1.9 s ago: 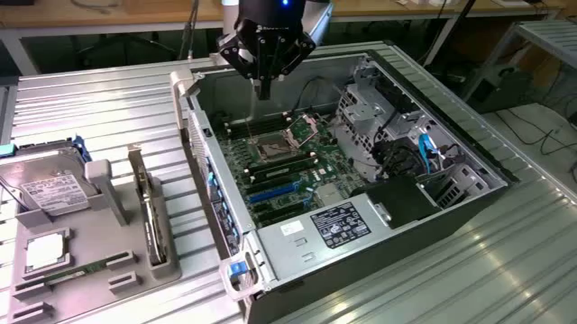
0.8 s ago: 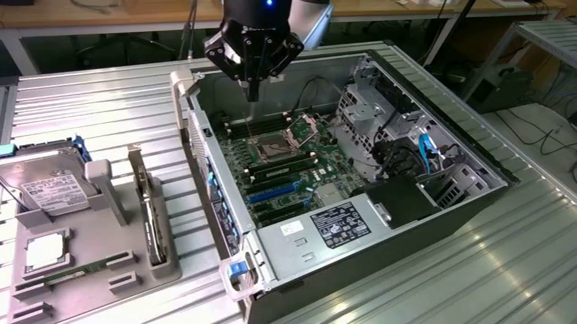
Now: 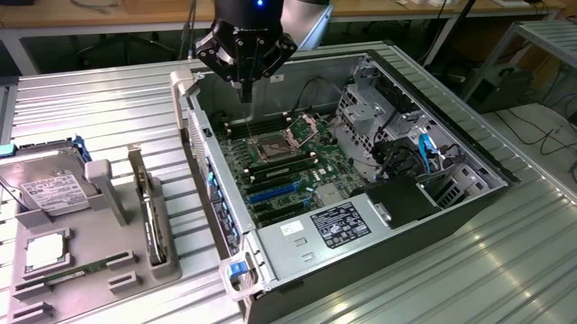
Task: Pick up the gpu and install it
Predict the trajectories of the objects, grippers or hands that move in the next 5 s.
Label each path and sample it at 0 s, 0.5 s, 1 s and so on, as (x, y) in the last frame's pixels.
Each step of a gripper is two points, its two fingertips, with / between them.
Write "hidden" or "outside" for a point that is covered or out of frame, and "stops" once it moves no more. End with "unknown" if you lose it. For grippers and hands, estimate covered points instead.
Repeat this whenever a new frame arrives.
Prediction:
gripper: (244, 99)/(243, 99) (238, 100)/(238, 100) (234, 101)/(233, 101) (229, 102)/(228, 102) (224, 102)/(223, 102) (218, 103)/(217, 104) (213, 104)/(213, 104) (210, 105)/(209, 105) (206, 105)/(206, 105) (203, 106)/(202, 106) (199, 107)/(198, 107)

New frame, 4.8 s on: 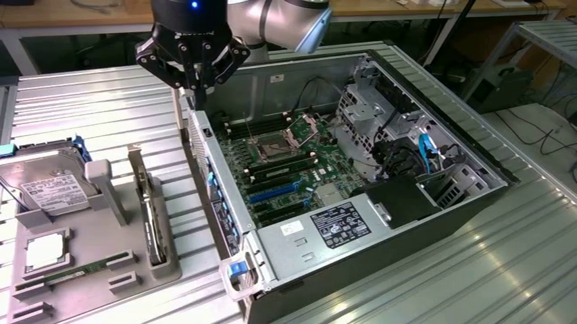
gripper: (200, 106)/(200, 106) (196, 107)/(195, 107) (191, 108)/(190, 108) (186, 109)/(186, 109) (181, 110)/(180, 110) (174, 111)/(174, 111) (170, 112)/(170, 112) (169, 112)/(169, 112) (167, 113)/(167, 113) (162, 117)/(162, 117) (159, 122)/(159, 122)

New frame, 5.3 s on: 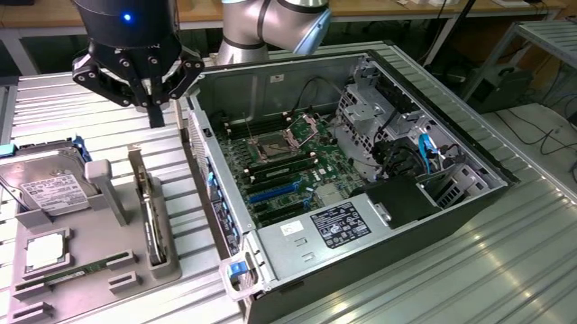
gripper: (158, 123)/(157, 123) (155, 127)/(154, 127) (153, 135)/(152, 136) (151, 145)/(151, 146) (144, 154)/(143, 154) (135, 154)/(135, 155) (127, 155)/(127, 155) (120, 158)/(120, 158) stops

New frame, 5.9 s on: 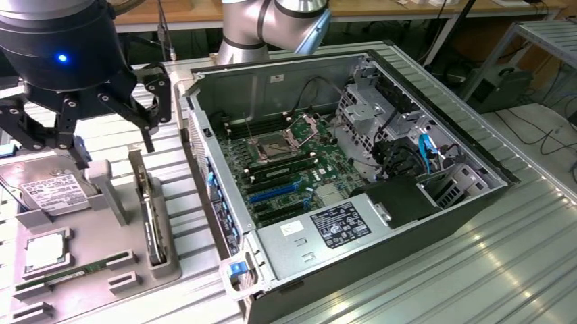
gripper: (143, 150)/(92, 163) (148, 148)/(84, 164) (147, 150)/(83, 167) (149, 155)/(85, 172) (148, 158)/(85, 175) (146, 163)/(84, 179) (143, 167)/(87, 181) (142, 169)/(86, 183) (145, 172)/(91, 186) (148, 174)/(95, 188) (152, 175)/(100, 189)

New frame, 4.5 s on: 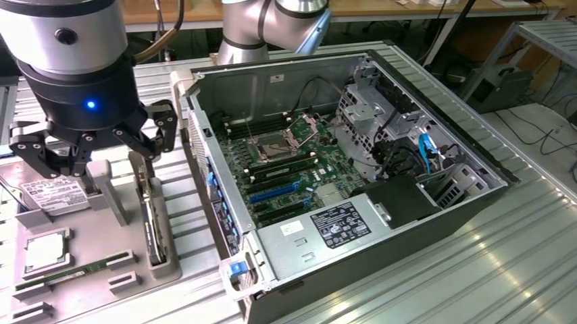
gripper: (148, 174)/(95, 188) (152, 175)/(100, 189) (154, 176)/(103, 190) (159, 177)/(109, 190) (159, 179)/(116, 191) (162, 180)/(120, 192) (163, 182)/(121, 194) (163, 186)/(123, 198) (163, 188)/(123, 201) (161, 191)/(121, 203) (161, 194)/(122, 206)

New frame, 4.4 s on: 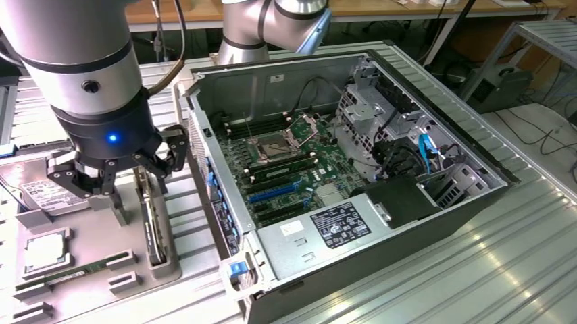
gripper: (161, 190)/(121, 203) (161, 193)/(121, 205) (162, 196)/(123, 208) (162, 197)/(124, 209) (163, 199)/(125, 212) (164, 202)/(127, 214) (166, 206)/(129, 217) (166, 208)/(129, 218) (166, 210)/(129, 221) stops

